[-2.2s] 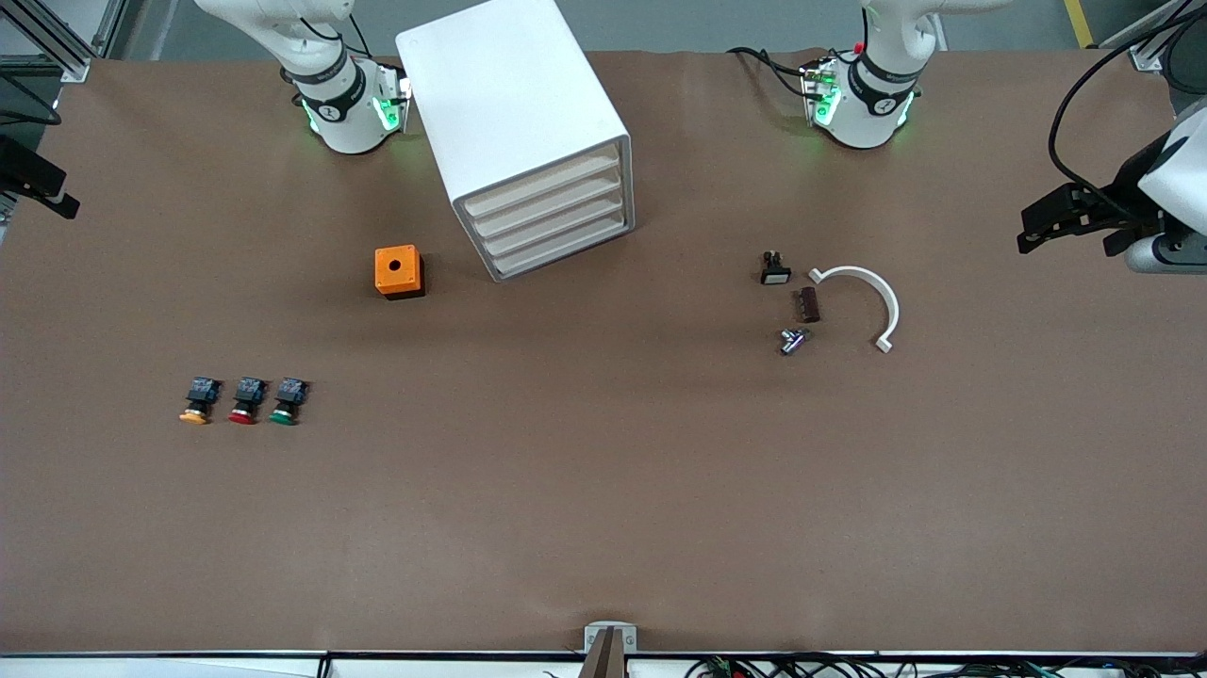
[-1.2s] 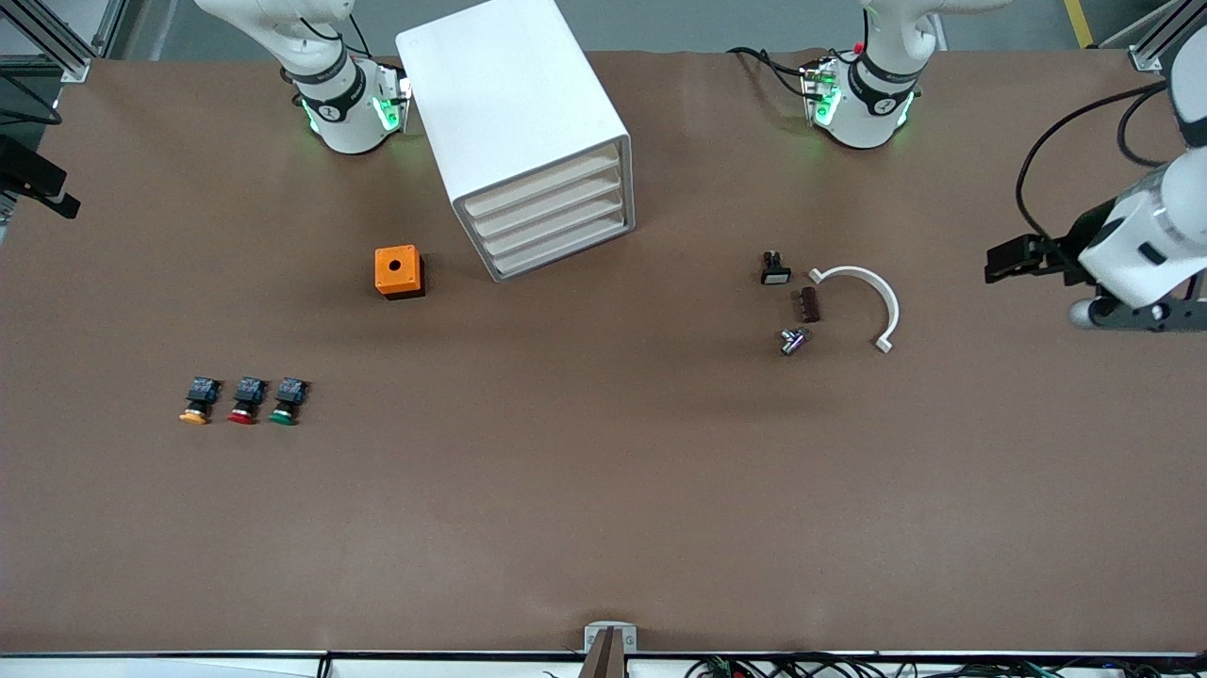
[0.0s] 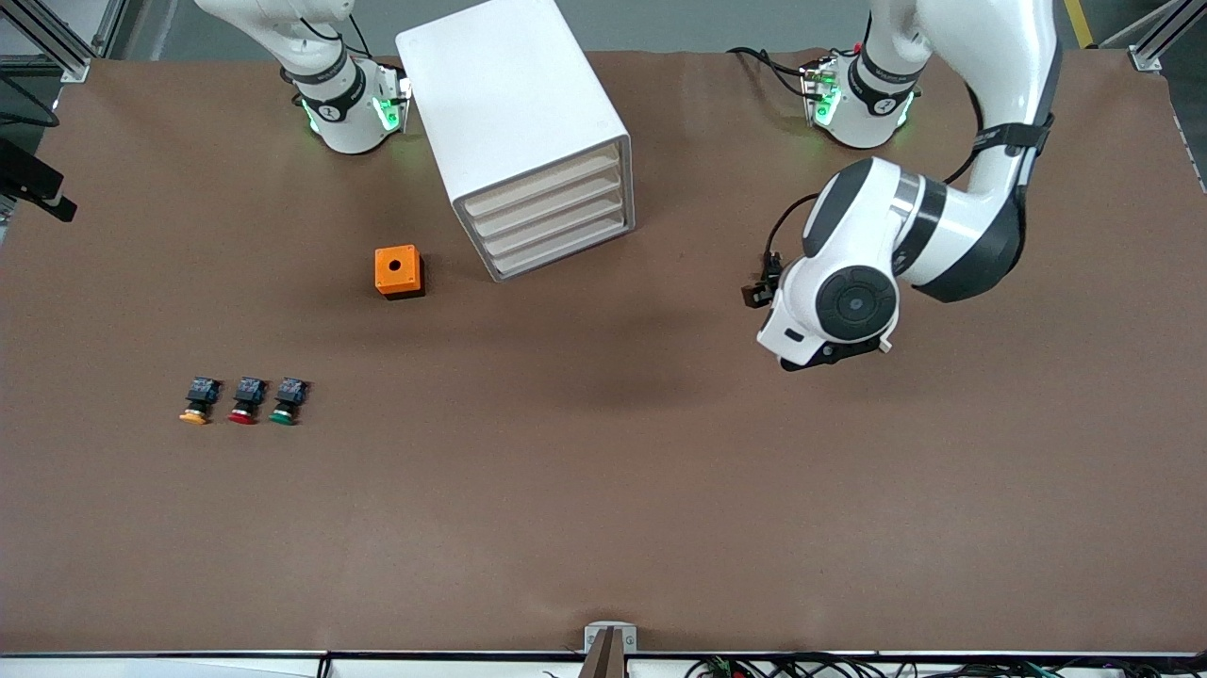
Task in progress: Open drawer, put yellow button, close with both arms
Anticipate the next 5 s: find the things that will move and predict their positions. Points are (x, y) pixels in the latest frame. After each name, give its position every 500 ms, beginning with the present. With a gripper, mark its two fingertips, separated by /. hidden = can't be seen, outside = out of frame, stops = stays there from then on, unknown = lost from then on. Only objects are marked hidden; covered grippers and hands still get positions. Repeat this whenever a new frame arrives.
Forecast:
robot's left gripper: (761, 287)/(819, 271) (693, 289)/(737, 255) (660, 270)/(688, 224) (613, 245)/(627, 196) (599, 240)/(600, 199) (594, 216)/(595, 186) (586, 187)/(586, 161) (579, 168)/(579, 150) stops
robot's right gripper: outside/(69, 214) (34, 288)/(104, 294) (12, 299)/(75, 312) (67, 346)/(122, 360) (127, 372)/(176, 384) (153, 382)/(202, 388) (172, 381)/(217, 388) (180, 379)/(224, 387) (181, 380)/(225, 387) (197, 385)/(216, 388) (181, 391)/(200, 395)

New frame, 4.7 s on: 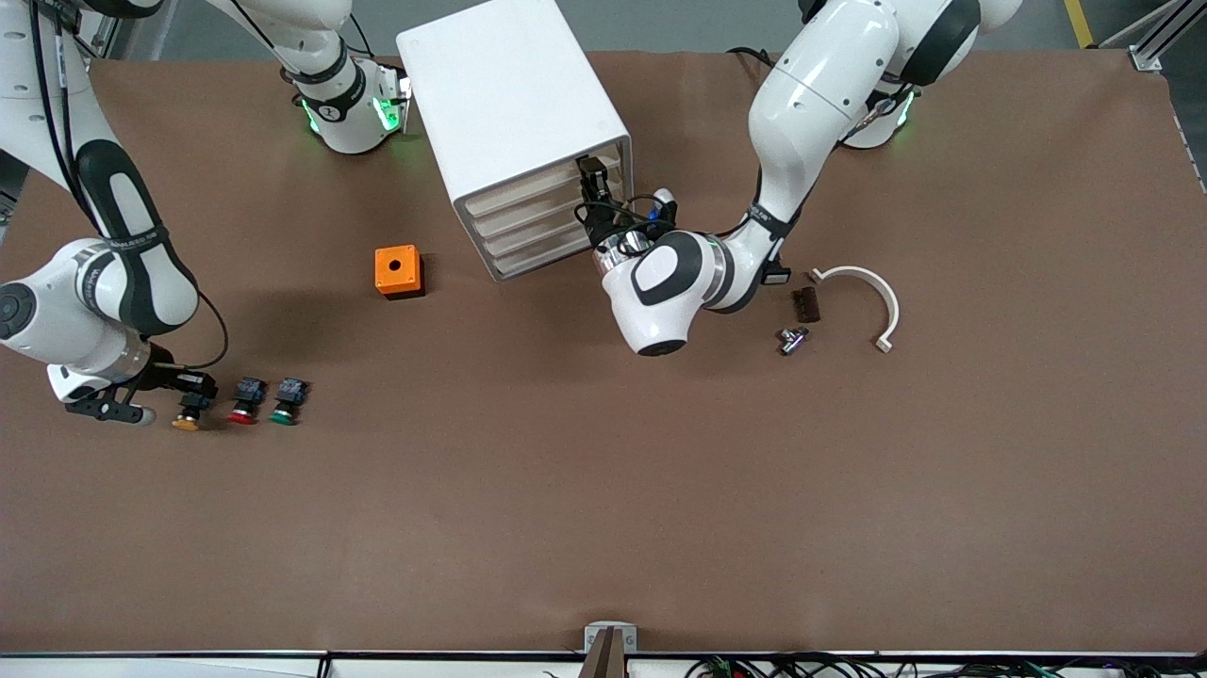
yellow push button: (190, 407) (164, 412) (191, 392) (218, 371) (245, 351) (387, 298) (482, 264) (533, 246) (566, 235) stops
white drawer: (517, 115) (522, 128) (532, 150) (542, 173) (552, 195) stops
robot's left gripper: (579, 156)/(579, 153) (583, 164)/(583, 161) (596, 190)/(596, 186) (610, 215)/(610, 210) (621, 233)/(621, 227) (622, 243)/(622, 228) (611, 267)/(623, 228) (612, 295)/(641, 246) (617, 326)/(651, 275) (606, 346)/(644, 307) (617, 363)/(661, 333)
robot's right gripper: (190, 390)/(209, 393) (164, 392)/(184, 396) (160, 398)/(179, 406) (182, 375)/(200, 388) (264, 325)/(279, 344) (414, 265)/(425, 287) (518, 228)/(529, 248) (563, 217)/(573, 236) (588, 216)/(597, 236) (590, 213)/(604, 241) (523, 221)/(561, 265)

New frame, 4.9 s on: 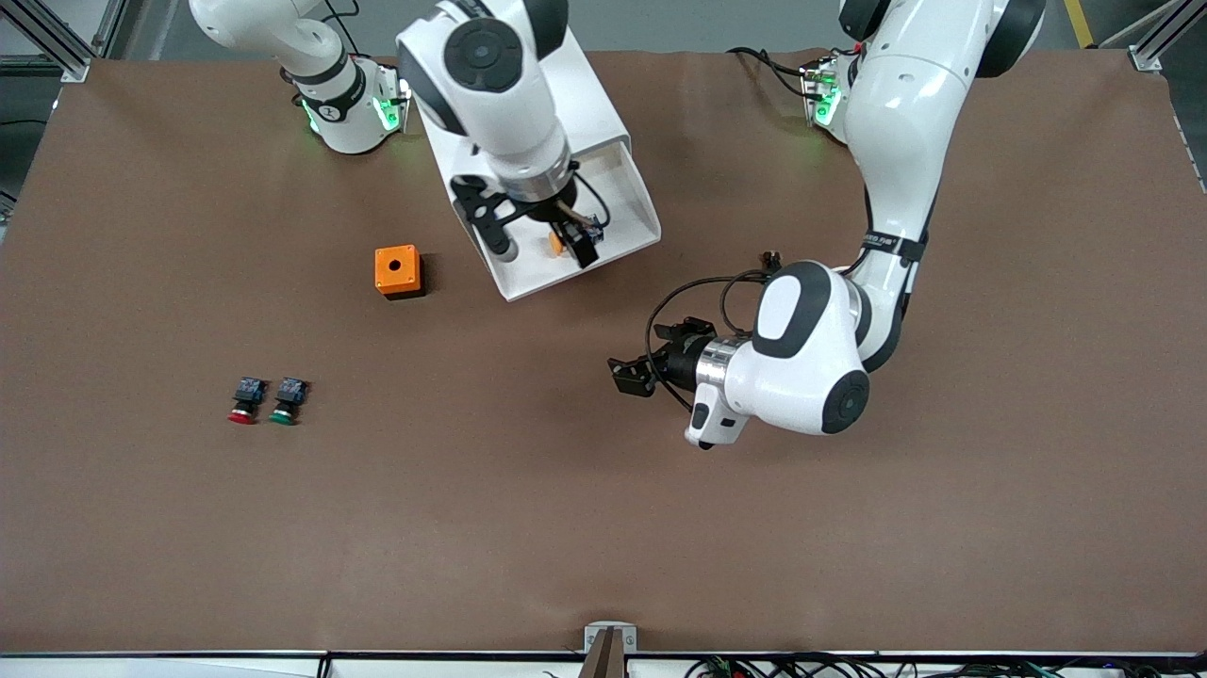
white drawer: (553, 196) (553, 196) (553, 196) (553, 196) (553, 196) (553, 196) (551, 192) (543, 178) (533, 154) (525, 134) (519, 119)
robot's left gripper: (611, 364)/(653, 331) (616, 352)/(667, 329) (630, 357)/(685, 336) (619, 357)/(674, 334) (607, 345)/(658, 317) (578, 312)/(630, 289) (562, 294)/(614, 274) (543, 274)/(596, 256) (530, 254)/(582, 236) (519, 233)/(570, 217) (516, 219)/(566, 204)
robot's right gripper: (554, 214)/(586, 259) (368, 252)/(422, 286) (131, 287)/(196, 295) (58, 280)/(130, 286) (29, 277)/(106, 283) (8, 229)/(93, 233) outside/(68, 177) outside/(77, 160) outside/(72, 166) outside/(49, 170) outside/(54, 162)

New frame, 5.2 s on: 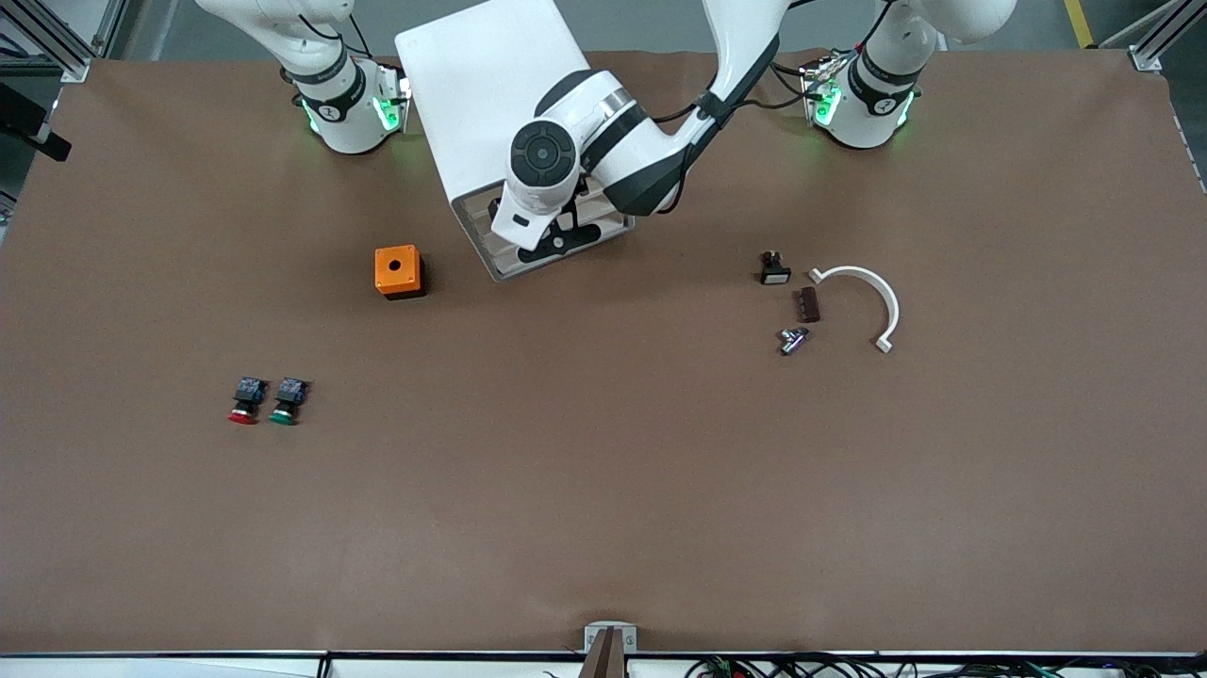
robot's left gripper: (514, 213)/(563, 197) (514, 213)/(563, 197) (521, 231)/(571, 212) (553, 277)/(603, 251) (604, 325)/(651, 293) (659, 365)/(703, 327) (694, 378)/(740, 342) (814, 302)/(877, 286) (895, 263)/(965, 258) (943, 235)/(1013, 235) (977, 222)/(1046, 227)

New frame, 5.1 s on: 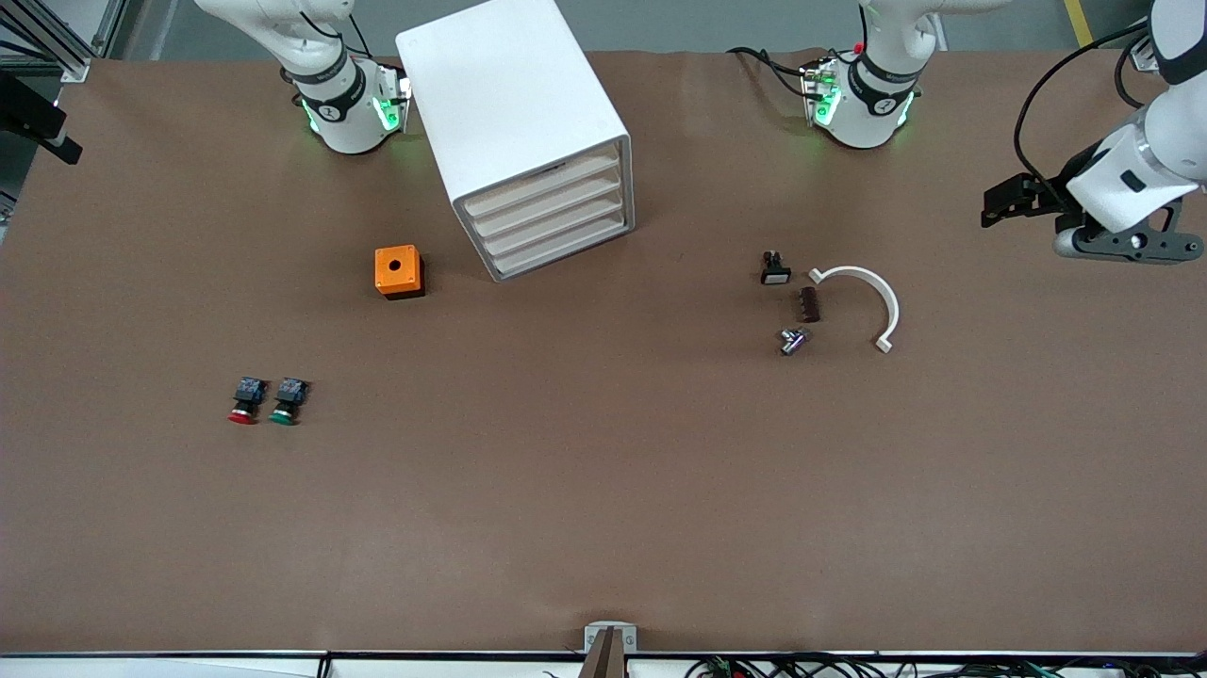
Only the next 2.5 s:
robot's left gripper: (986, 221)/(1054, 226) (1003, 219)/(1075, 225) (1019, 205)/(1099, 211) (1030, 192)/(1113, 198) (1025, 202)/(1107, 207) (1024, 206)/(1106, 208)
robot's right gripper: outside/(75, 156) outside/(82, 155) outside/(83, 155) (14, 154)/(98, 155) stops

